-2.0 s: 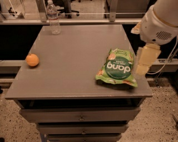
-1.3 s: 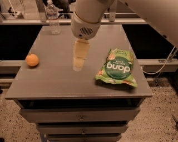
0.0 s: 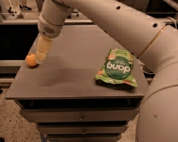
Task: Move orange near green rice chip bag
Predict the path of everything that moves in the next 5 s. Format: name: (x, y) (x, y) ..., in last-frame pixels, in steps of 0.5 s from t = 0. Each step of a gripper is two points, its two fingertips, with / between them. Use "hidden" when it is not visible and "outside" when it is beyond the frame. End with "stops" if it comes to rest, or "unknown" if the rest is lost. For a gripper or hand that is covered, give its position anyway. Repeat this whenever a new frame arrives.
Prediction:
orange: (32, 60) (32, 60) (32, 60) (32, 60) (32, 60) (37, 59) (50, 57) (65, 54) (82, 51) (93, 51) (96, 54)
robot gripper: (39, 62)/(50, 28) (34, 66)/(45, 32) (28, 69)/(39, 36) (26, 71)/(35, 42) (29, 69)/(35, 51) (35, 67)/(39, 56) (48, 65)/(51, 54) (64, 62)/(66, 51) (80, 59)/(82, 48) (91, 59)/(93, 48) (94, 62)/(96, 51)

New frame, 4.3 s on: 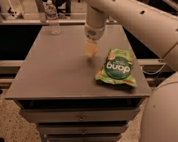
orange: (92, 50) (95, 53) (98, 56) (100, 59) (100, 59) (94, 58) (100, 56) stops
robot gripper: (90, 58)/(92, 47) (93, 61)/(95, 50) (96, 64)/(98, 53) (98, 67)/(100, 55) (98, 67)/(101, 55) (95, 71)/(102, 41) (95, 71)/(102, 38) (96, 67)/(103, 34) (99, 65)/(110, 33) (108, 67)/(121, 36) (115, 66)/(130, 35)

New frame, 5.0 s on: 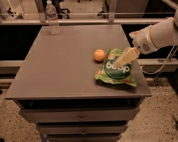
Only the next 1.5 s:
robot gripper: (115, 66)/(130, 35) (110, 60)/(124, 29) (110, 45)/(123, 13) (111, 35)/(125, 0)

